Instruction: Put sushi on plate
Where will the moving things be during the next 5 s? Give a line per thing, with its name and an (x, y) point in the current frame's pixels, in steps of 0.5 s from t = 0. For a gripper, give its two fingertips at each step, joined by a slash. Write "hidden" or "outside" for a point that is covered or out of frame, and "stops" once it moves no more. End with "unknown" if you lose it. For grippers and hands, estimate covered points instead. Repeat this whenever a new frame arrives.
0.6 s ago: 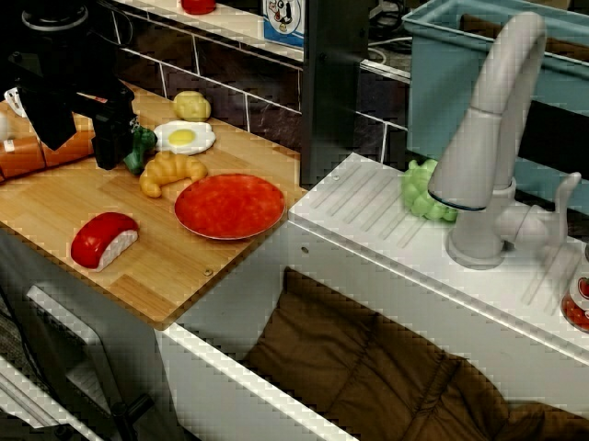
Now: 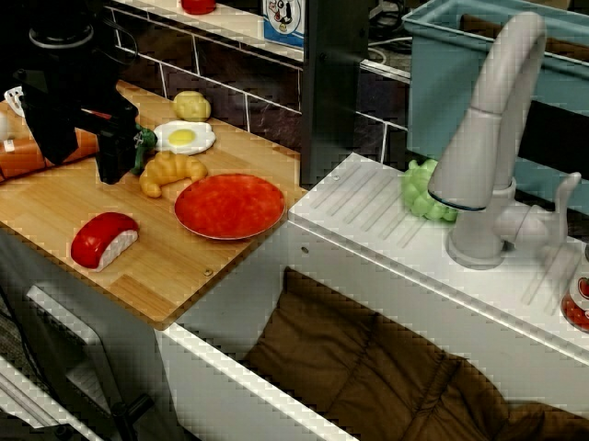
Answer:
red and white sushi: (105, 241) (105, 241) (105, 241) (105, 241) (105, 241) (94, 237) (100, 232) (137, 201) (166, 175) (177, 184) (188, 193)
black gripper: (57, 163)/(110, 182) (68, 179)/(121, 198) (79, 196)/(132, 213) (82, 210)/(134, 228) (76, 218)/(128, 237) (58, 243)/(107, 263) (73, 241)/(116, 260) (111, 212)/(155, 228) (141, 188)/(184, 202) (152, 196)/(194, 210) (162, 205)/(204, 218)

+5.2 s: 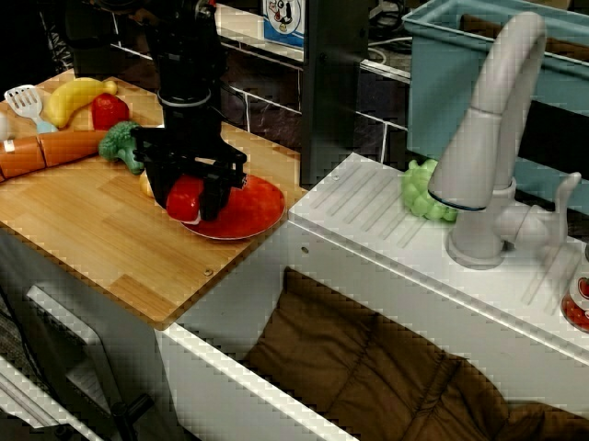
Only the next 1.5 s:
red and white sushi: (191, 195) (187, 202) (185, 206) (190, 203)
black gripper: (166, 207)/(208, 220) (160, 214)/(203, 227) (157, 218)/(200, 232) (151, 224)/(202, 240)

